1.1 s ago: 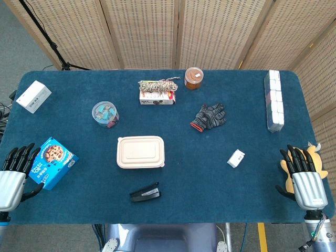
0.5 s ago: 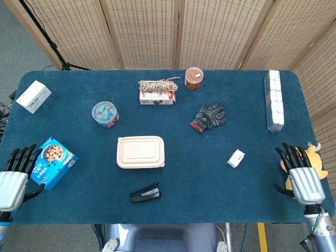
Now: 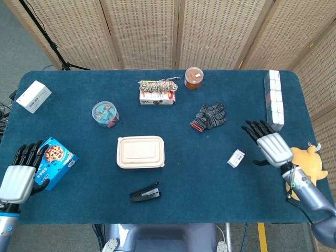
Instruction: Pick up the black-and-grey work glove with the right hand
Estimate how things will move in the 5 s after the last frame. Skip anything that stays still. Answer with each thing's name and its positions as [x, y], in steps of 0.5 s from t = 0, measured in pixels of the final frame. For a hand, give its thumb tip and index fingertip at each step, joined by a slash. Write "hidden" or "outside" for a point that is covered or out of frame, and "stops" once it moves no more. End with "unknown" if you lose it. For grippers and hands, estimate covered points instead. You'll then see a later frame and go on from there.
black-and-grey work glove: [209, 117] [209, 117] [209, 117] [208, 118] [207, 122] [216, 134] [219, 138] stops
right robot hand: [253, 161]/[242, 127] [226, 140]/[221, 106] [216, 126]/[208, 102] [210, 122]/[202, 106] [210, 127]/[203, 112] [223, 139]/[216, 126] [227, 144]/[220, 125] [221, 145]/[214, 115] [214, 149]/[209, 119] [217, 150]/[214, 127] [223, 147]/[218, 130]

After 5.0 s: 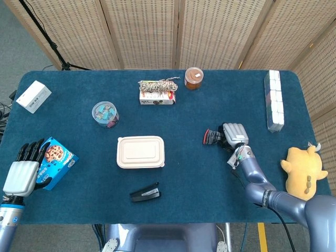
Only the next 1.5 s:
black-and-grey work glove: [220, 139] [215, 134] [198, 139] [179, 145]
left robot hand: [51, 178]/[50, 143] [59, 176]/[61, 141] [83, 175]/[97, 142] [103, 180]/[126, 149]
right robot hand: [223, 147]/[218, 130] [218, 144]/[213, 125] [201, 146]/[196, 128] [182, 151]/[176, 132]

